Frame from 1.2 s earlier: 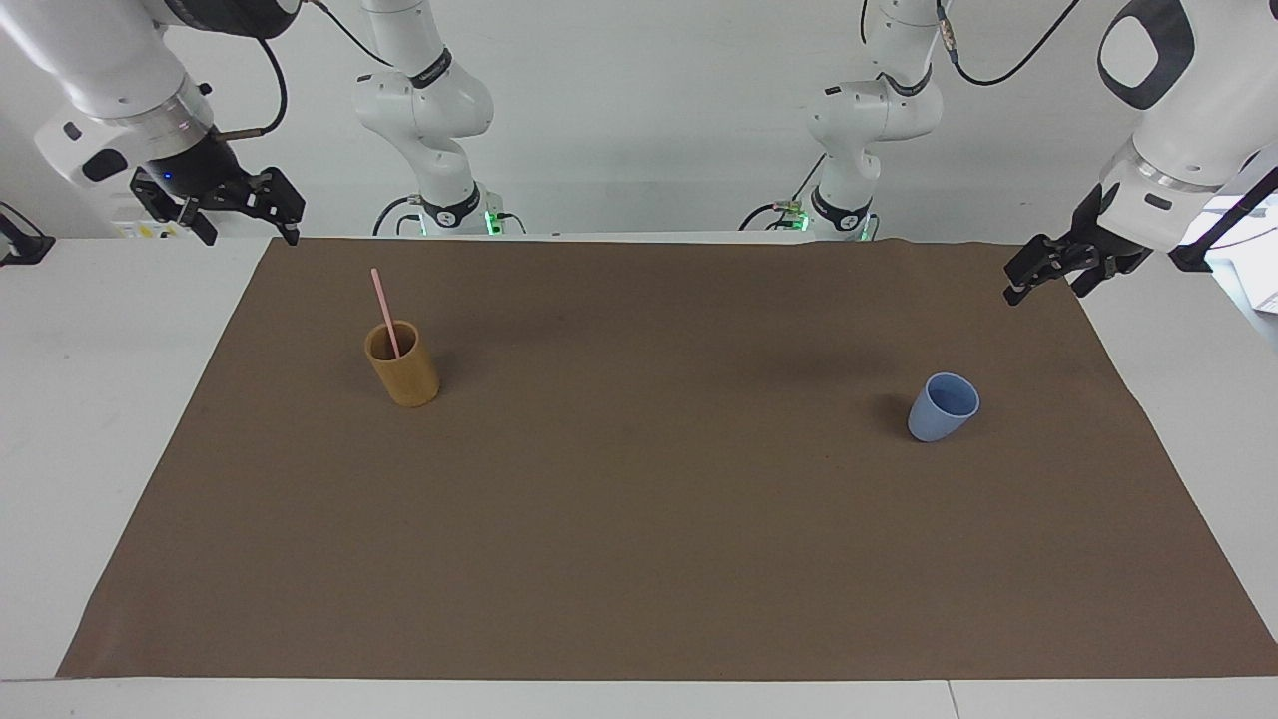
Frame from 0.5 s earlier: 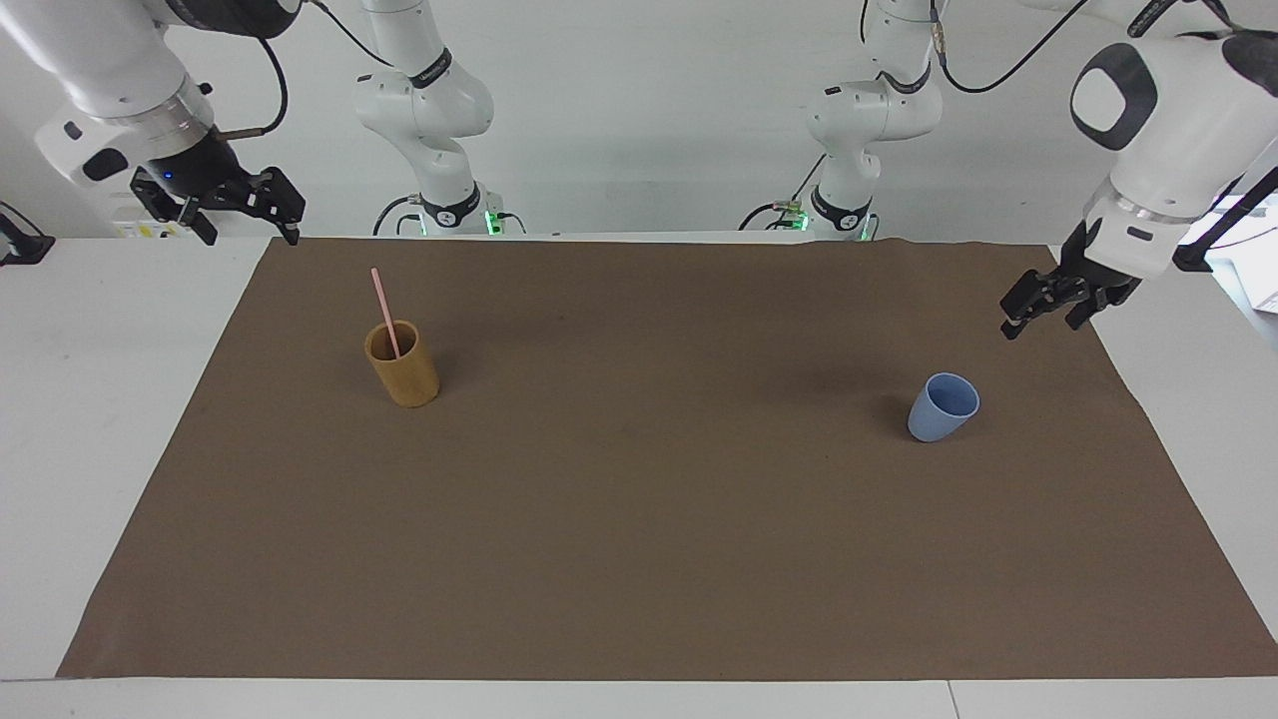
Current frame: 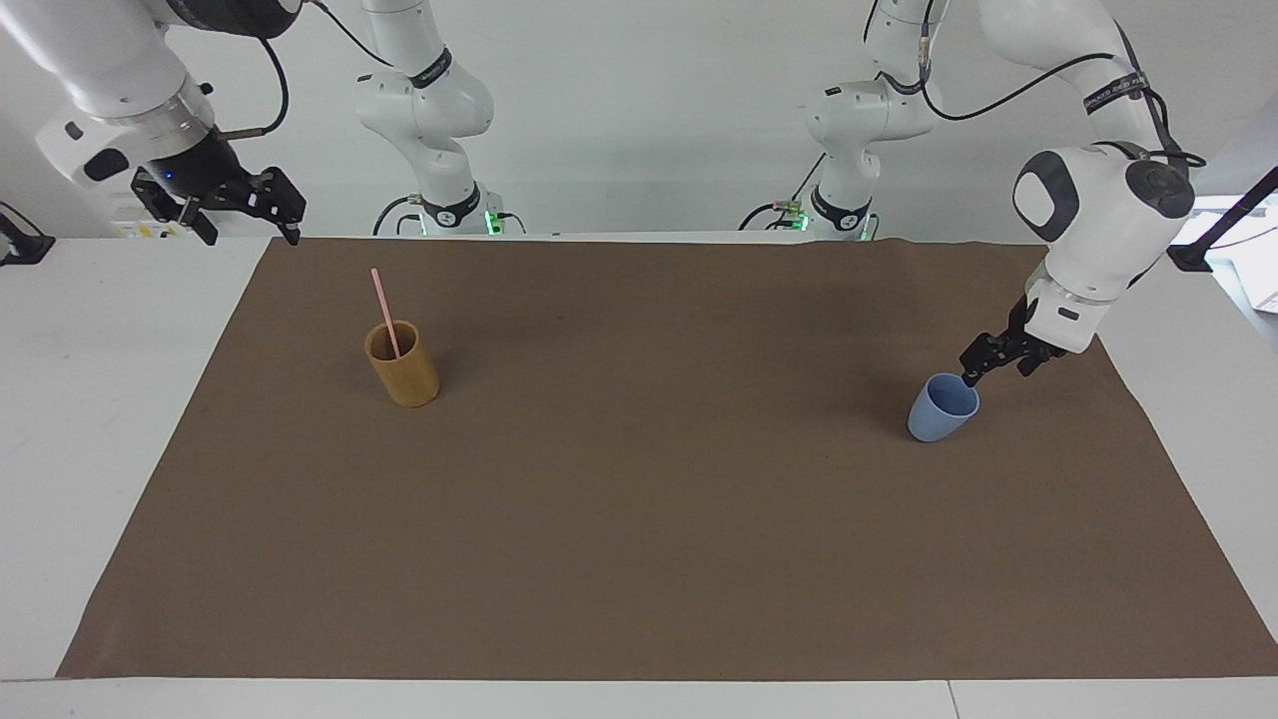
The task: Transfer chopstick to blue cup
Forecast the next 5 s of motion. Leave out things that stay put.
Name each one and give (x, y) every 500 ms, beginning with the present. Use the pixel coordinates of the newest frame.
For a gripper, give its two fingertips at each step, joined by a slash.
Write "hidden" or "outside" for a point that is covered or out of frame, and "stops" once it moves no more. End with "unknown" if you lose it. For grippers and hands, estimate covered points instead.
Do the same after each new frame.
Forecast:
blue cup: (943, 407) (944, 407) (878, 420) (799, 414) (721, 400) stops
robot's left gripper: (971, 382)/(1023, 371) (966, 398)/(984, 394) (937, 408)/(939, 407) (753, 389)/(755, 389) (727, 392)/(748, 384) (799, 356)/(851, 336) (1014, 289)/(1077, 278) stops
robot's right gripper: (216, 240)/(293, 240) (217, 240)/(294, 240) (218, 240)/(294, 240) (218, 240)/(295, 240) (218, 240)/(295, 240) (228, 233)/(303, 233) (317, 282)/(386, 272) (359, 310)/(412, 298) (364, 311)/(400, 302) (368, 310)/(394, 304) (378, 308)/(388, 306)

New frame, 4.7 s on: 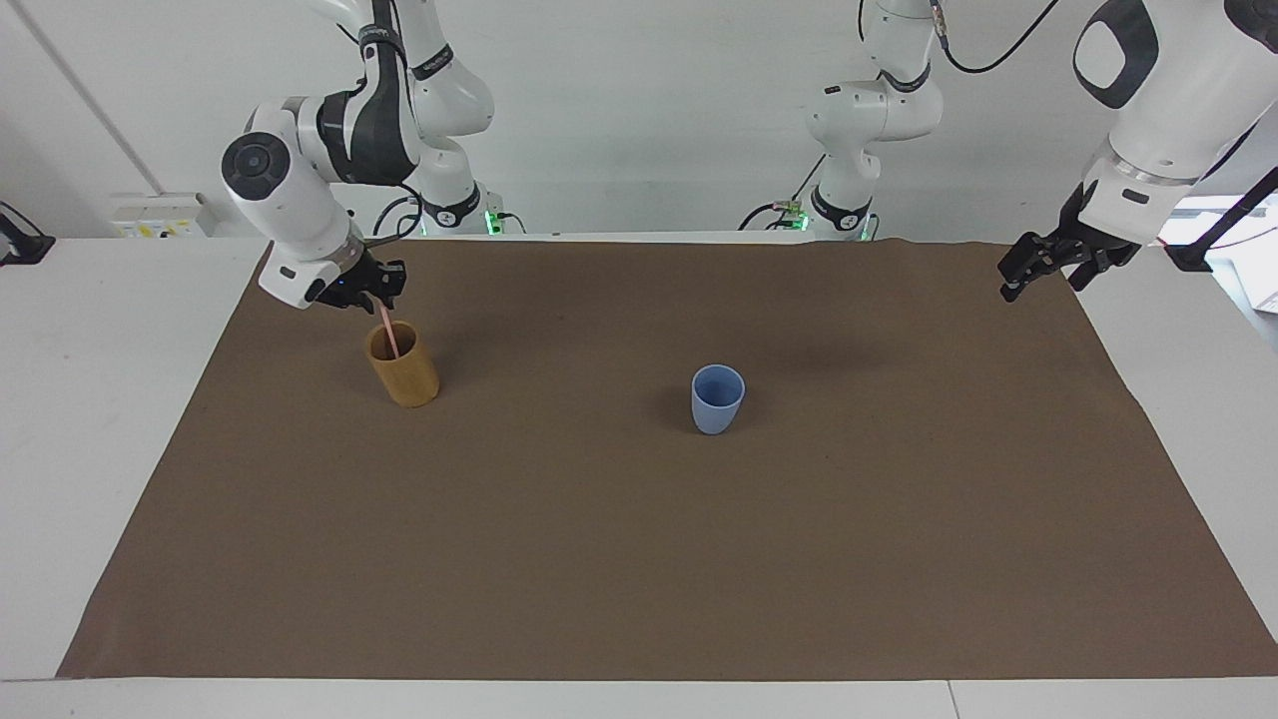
pink chopstick: (391, 332) (391, 332) (378, 306) (395, 284) (528, 277) (705, 298) (726, 319) (718, 338) (716, 378) (725, 392) (731, 403)
robot's right gripper: (373, 309)/(390, 305) (381, 308)/(386, 307) (368, 290)/(373, 289) (351, 222)/(358, 220) (516, 221)/(522, 220) (712, 255)/(718, 254) (718, 274)/(723, 273) (712, 287)/(719, 287) (655, 303)/(710, 300) (431, 272)/(507, 271) (264, 226)/(346, 225)

